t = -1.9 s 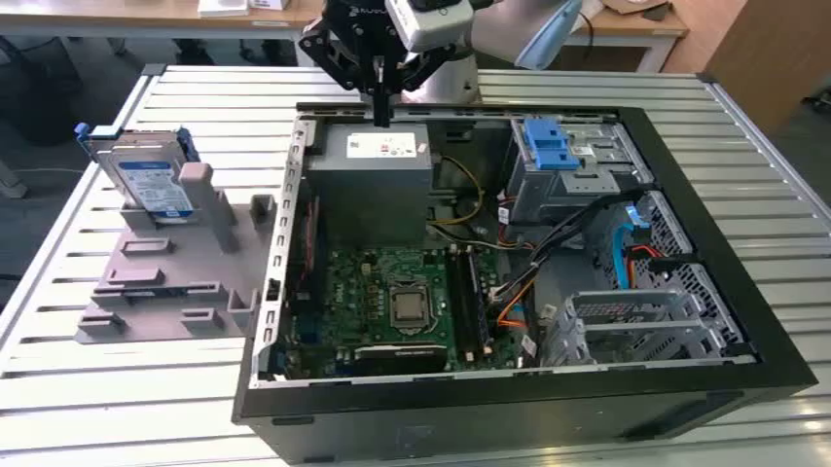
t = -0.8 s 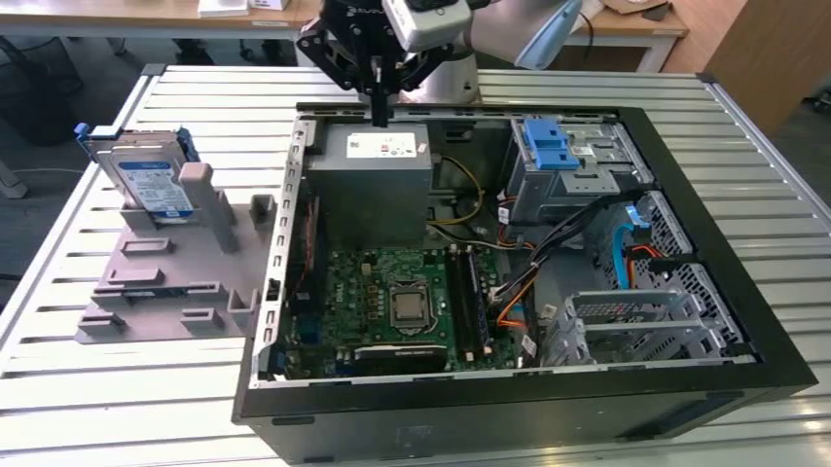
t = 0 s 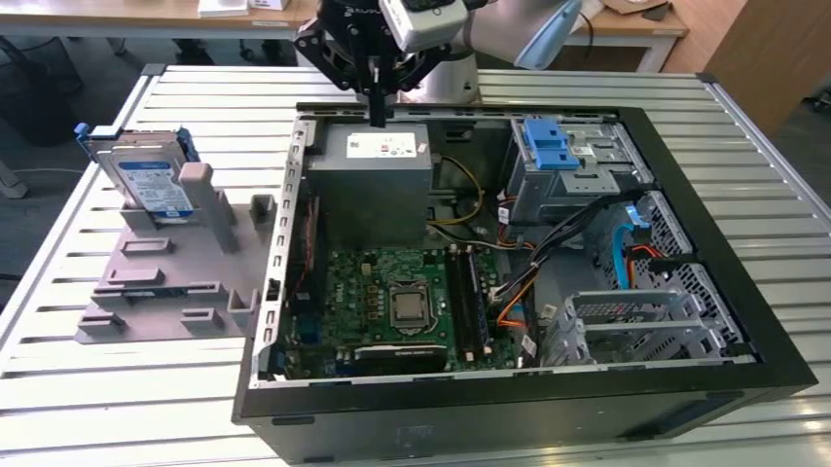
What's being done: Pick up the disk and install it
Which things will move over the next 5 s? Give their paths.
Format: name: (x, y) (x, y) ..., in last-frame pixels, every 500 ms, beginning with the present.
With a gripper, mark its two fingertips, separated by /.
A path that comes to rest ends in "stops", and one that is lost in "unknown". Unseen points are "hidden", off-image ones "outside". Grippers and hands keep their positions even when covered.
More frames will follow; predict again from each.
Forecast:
gripper: (381, 123)/(380, 123) (379, 123)/(379, 123) (378, 123)/(378, 123) (377, 123)/(376, 123) (374, 123)/(374, 123) (374, 123)/(374, 123) (374, 123)/(373, 123) (371, 123)/(370, 123) (366, 123)/(365, 123) (362, 123)/(362, 123) (358, 123)/(357, 123)

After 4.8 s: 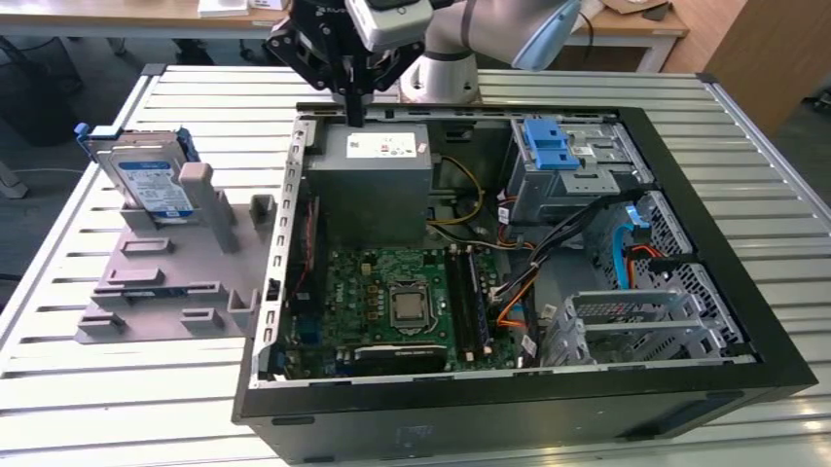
gripper: (360, 123)/(359, 123) (356, 123)/(355, 123) (352, 122)/(351, 122) (346, 121)/(346, 121) (341, 119)/(340, 119) (336, 117)/(335, 117) (330, 115)/(329, 115) (324, 113)/(324, 113) (319, 111)/(318, 111) (313, 109)/(313, 109) (307, 107)/(306, 107)

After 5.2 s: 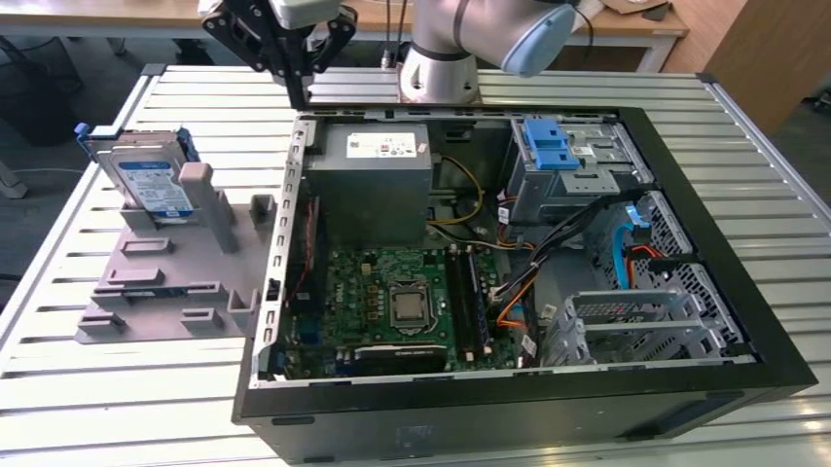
gripper: (304, 106)/(304, 106) (298, 104)/(298, 104) (293, 103)/(292, 103) (288, 102)/(287, 102) (282, 101)/(282, 101) (277, 100)/(276, 100) (271, 99)/(270, 99) (264, 99)/(264, 99) (256, 99)/(256, 98) (249, 98)/(248, 98) (243, 98)/(242, 98)

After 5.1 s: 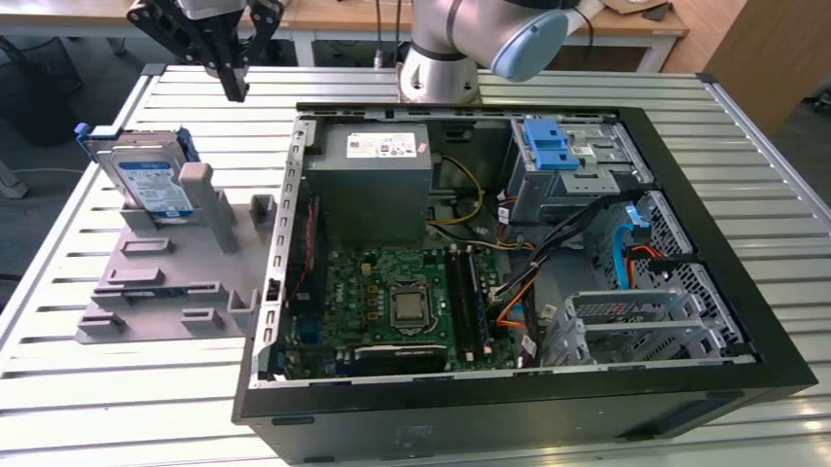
gripper: (241, 98)/(241, 98) (235, 98)/(235, 98) (229, 97)/(228, 97) (220, 97)/(220, 97) (214, 97)/(213, 97) (208, 97)/(208, 97) (203, 97)/(202, 97) (198, 97)/(197, 97) (192, 97)/(192, 97) (186, 98)/(186, 97) (179, 98)/(179, 98)

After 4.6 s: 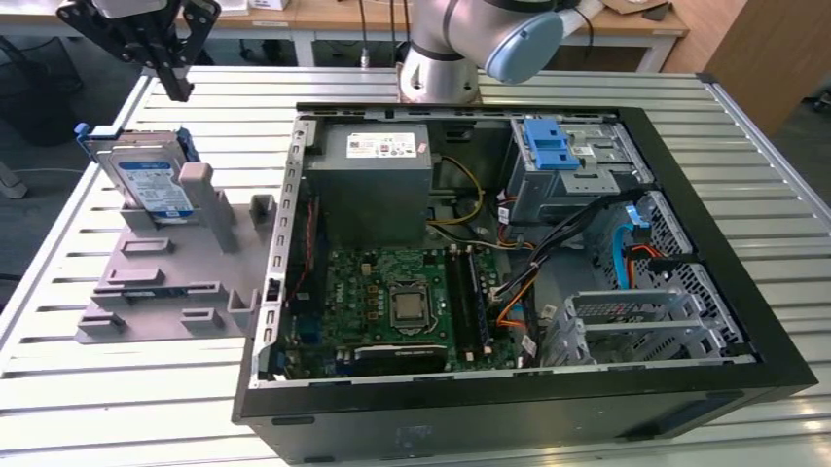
gripper: (185, 98)/(184, 97) (178, 98)/(177, 97) (170, 98)/(170, 98) (163, 98)/(163, 98) (156, 98)/(156, 98) (149, 98)/(149, 98) (144, 98)/(143, 98) (138, 98)/(137, 98) (132, 98)/(131, 98) (126, 98)/(125, 98) (119, 98)/(119, 98)

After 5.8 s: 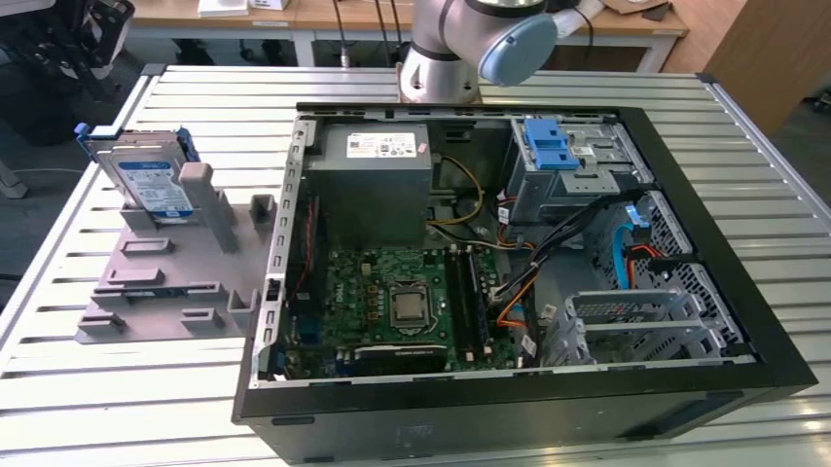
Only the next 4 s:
gripper: (109, 98)/(109, 98) (103, 98)/(102, 98) (95, 98)/(95, 98) (87, 97)/(87, 97) stops

